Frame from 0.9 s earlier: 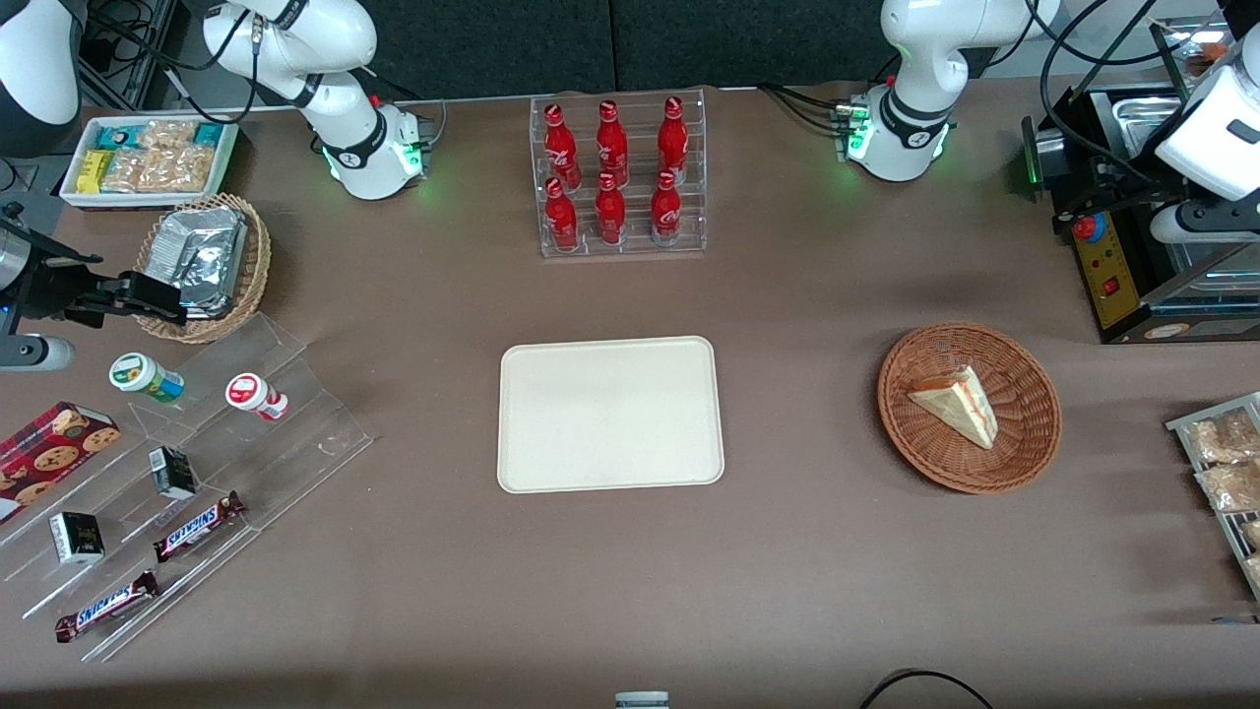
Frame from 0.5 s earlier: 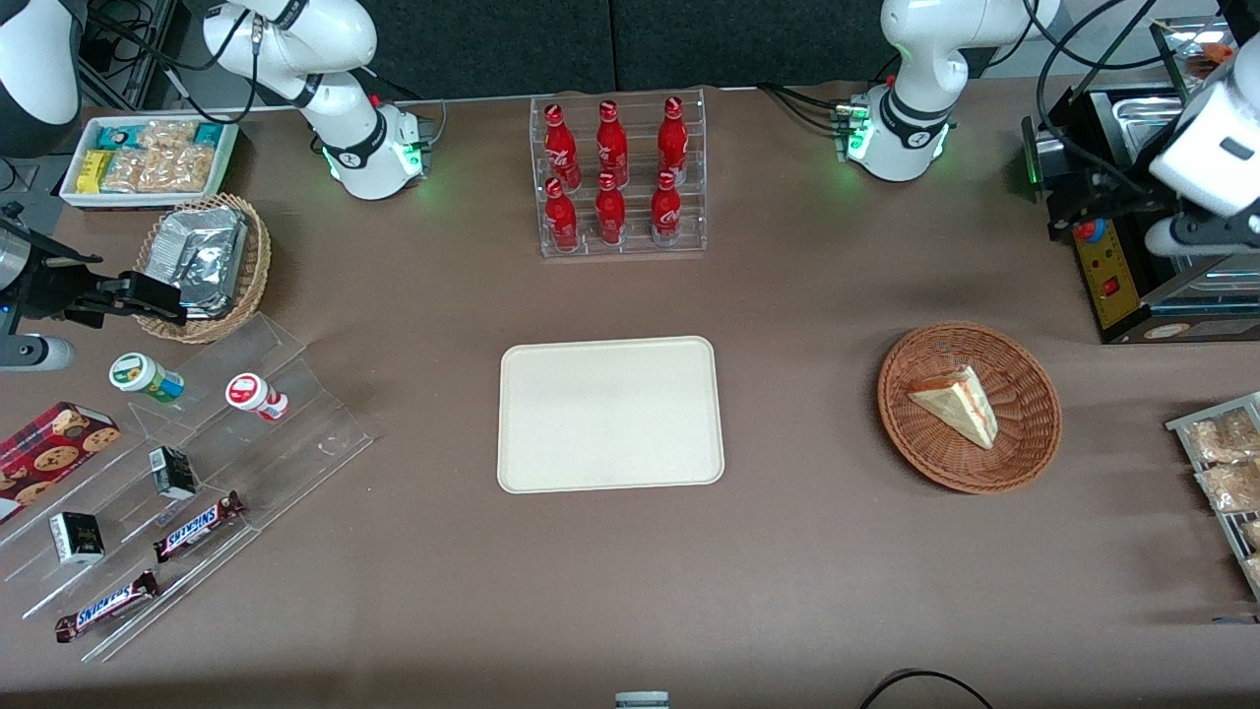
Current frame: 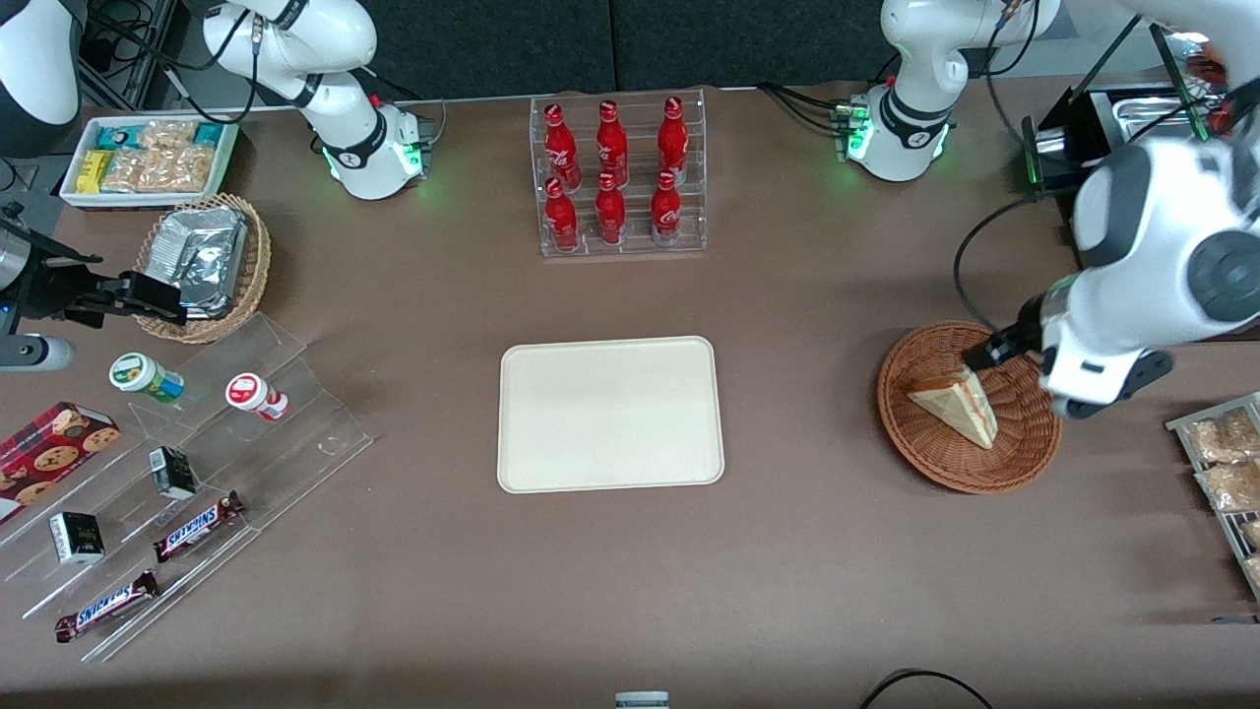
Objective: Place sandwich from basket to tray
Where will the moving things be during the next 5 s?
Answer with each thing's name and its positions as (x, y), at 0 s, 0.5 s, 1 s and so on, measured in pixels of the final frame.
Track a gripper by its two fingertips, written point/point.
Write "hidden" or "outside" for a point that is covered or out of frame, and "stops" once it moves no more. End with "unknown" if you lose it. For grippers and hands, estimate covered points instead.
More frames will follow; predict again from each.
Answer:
triangular sandwich: (959, 404) (959, 404) (959, 404) (940, 401) (920, 398) (883, 397) (765, 400) (668, 397) (615, 397) (608, 410) (608, 410)
gripper: (972, 354)/(1029, 322) (973, 381)/(1016, 345) (957, 405)/(990, 365) (939, 413)/(969, 376) (951, 404)/(965, 390) (871, 384)/(882, 378) (741, 369)/(753, 365) (636, 375)/(648, 374) (619, 376)/(629, 377) (612, 397)/(623, 397) (585, 401)/(631, 403)

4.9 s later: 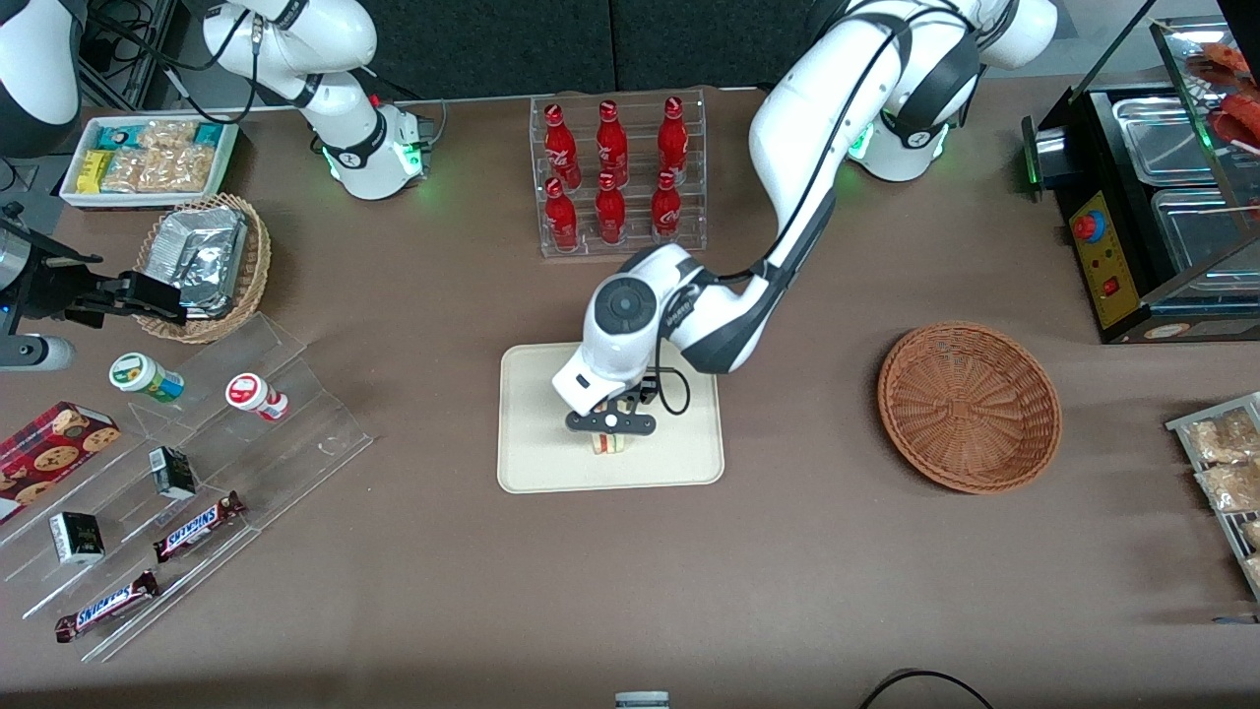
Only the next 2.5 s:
gripper: (590, 402)/(627, 404) (634, 379)/(697, 376) (804, 377)/(869, 372) (975, 336)/(1043, 334) (1051, 257)/(1131, 255) (1062, 240)/(1146, 238)

